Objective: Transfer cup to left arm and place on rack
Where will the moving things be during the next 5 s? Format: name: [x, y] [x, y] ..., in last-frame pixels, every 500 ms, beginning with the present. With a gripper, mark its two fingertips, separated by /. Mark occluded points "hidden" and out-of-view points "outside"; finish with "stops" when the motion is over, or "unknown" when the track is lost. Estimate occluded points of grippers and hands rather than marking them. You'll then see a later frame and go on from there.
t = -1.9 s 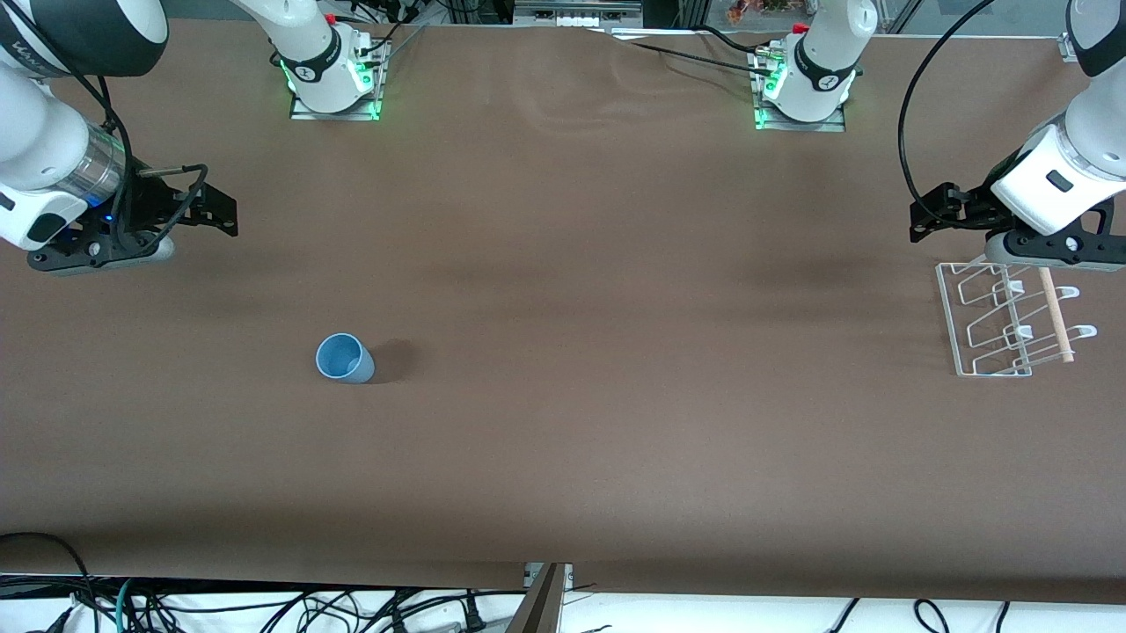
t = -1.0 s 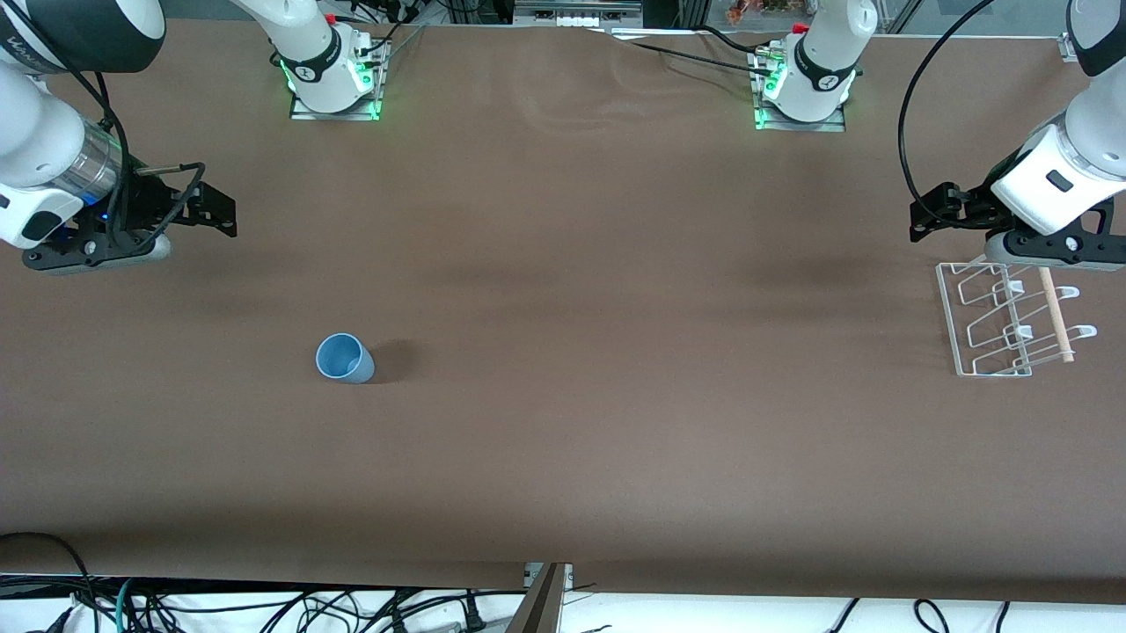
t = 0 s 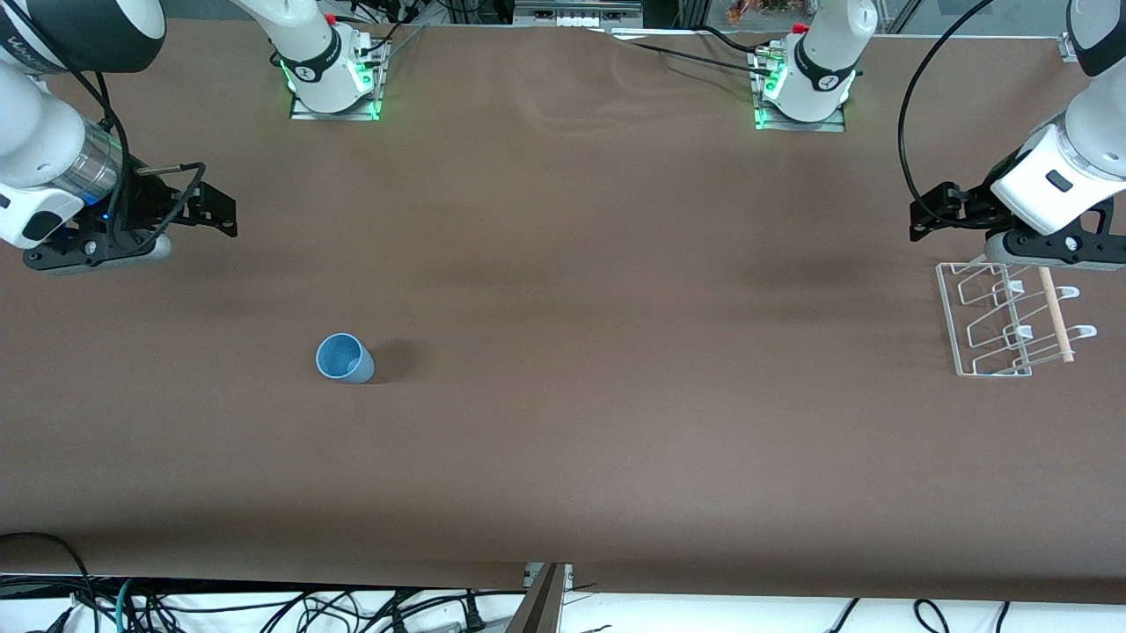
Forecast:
blue plastic cup: [345, 359] [345, 359] [345, 359] [345, 359] [345, 359] [345, 359] [351, 357] [367, 360] [448, 349] [565, 311] [610, 286]
robot's left gripper: [914, 234]/[984, 240] [914, 234]/[984, 240] [914, 234]/[984, 240] [914, 234]/[984, 240] [914, 234]/[984, 239] [914, 234]/[984, 239] [914, 234]/[984, 239] [914, 234]/[984, 239] [914, 234]/[984, 239] [877, 231]/[943, 241] [809, 209]/[860, 244]
robot's right gripper: [165, 241]/[232, 231] [165, 241]/[232, 231] [167, 247]/[233, 238] [214, 296]/[273, 288] [267, 352]/[318, 344] [284, 364]/[333, 356] [315, 361]/[338, 357] [349, 362]/[351, 362] [425, 345]/[427, 346] [554, 299]/[556, 301] [600, 269]/[601, 271]

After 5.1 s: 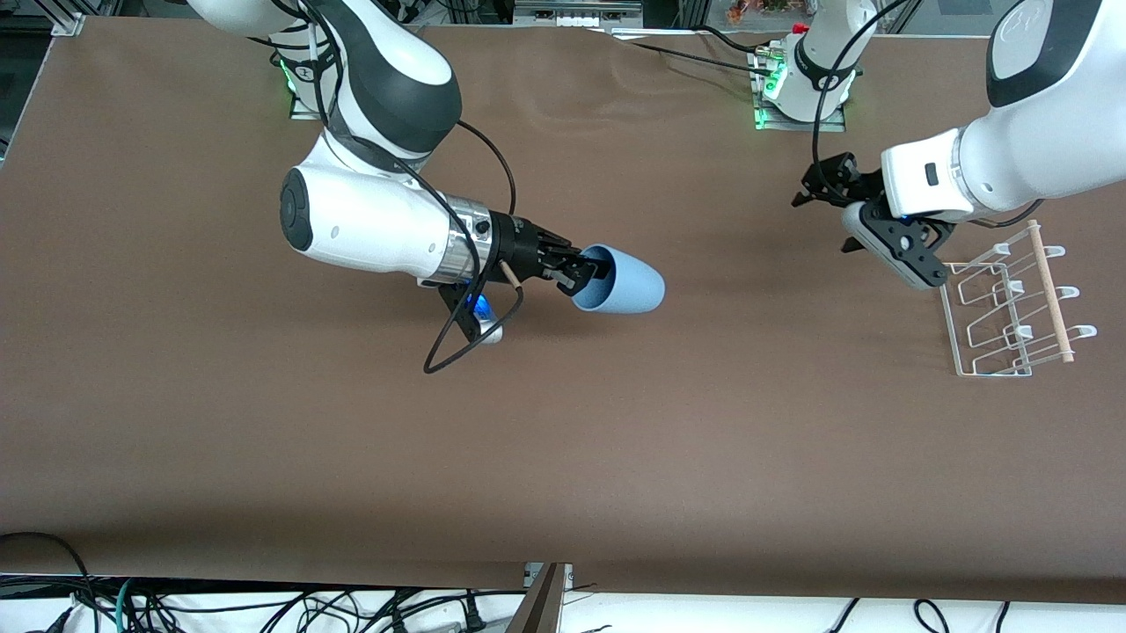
blue plastic cup: [617, 281] [639, 264] [639, 264] [639, 269] [639, 271] [639, 271] [660, 262] hidden hidden hidden [1043, 239]
robot's left gripper: [798, 202]/[844, 243] [717, 201]/[745, 261] [691, 227]/[708, 294] [649, 244]/[663, 308] [643, 257]/[653, 307] [643, 257]/[652, 307] [661, 247]/[668, 297] [759, 226]/[764, 274] [898, 215]/[907, 261] [997, 223]/[1016, 267] [1035, 210]/[1058, 249]
robot's right gripper: [604, 267]/[605, 269] [624, 250]/[626, 252] [625, 251]/[627, 253] [625, 253]/[627, 255] [625, 258]/[626, 260] [616, 257]/[629, 270] [505, 267]/[526, 310] [269, 236]/[280, 274] [169, 237]/[203, 260] [169, 206]/[226, 223] [146, 217]/[213, 227]

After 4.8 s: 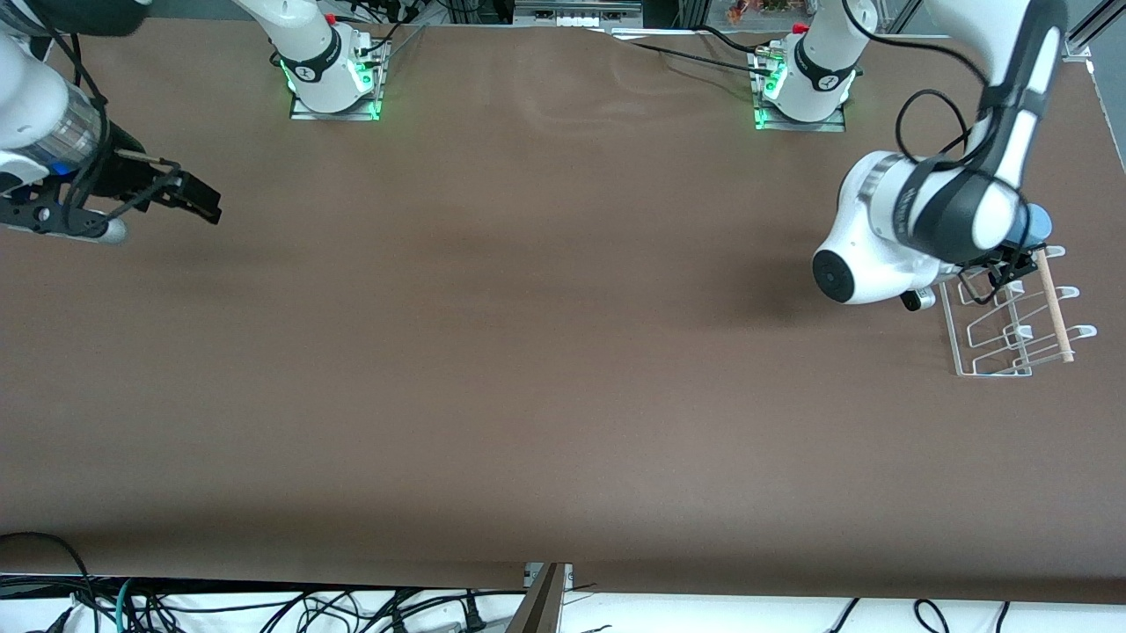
blue plastic cup: [1020, 230] [1078, 253] [1064, 263] [1050, 272] [1038, 278] [1004, 291] hidden hidden hidden [991, 295] [991, 295]
robot's left gripper: [1018, 206]/[1042, 246] [1078, 232]/[1103, 270] [1058, 246]/[1079, 282] [1054, 254]/[1074, 289] [1046, 258]/[1067, 293] [1034, 258]/[1057, 299] [1043, 263]/[1074, 308] [1013, 251]/[1070, 283] [957, 267]/[1023, 296] [964, 265]/[1033, 288] [945, 252]/[1015, 263]
robot's right gripper: [150, 205]/[215, 217] [142, 220]/[209, 227] [176, 207]/[238, 211] [178, 195]/[242, 194] [178, 192]/[243, 190] [176, 200]/[241, 196] [175, 204]/[241, 200] [169, 210]/[236, 206] stops

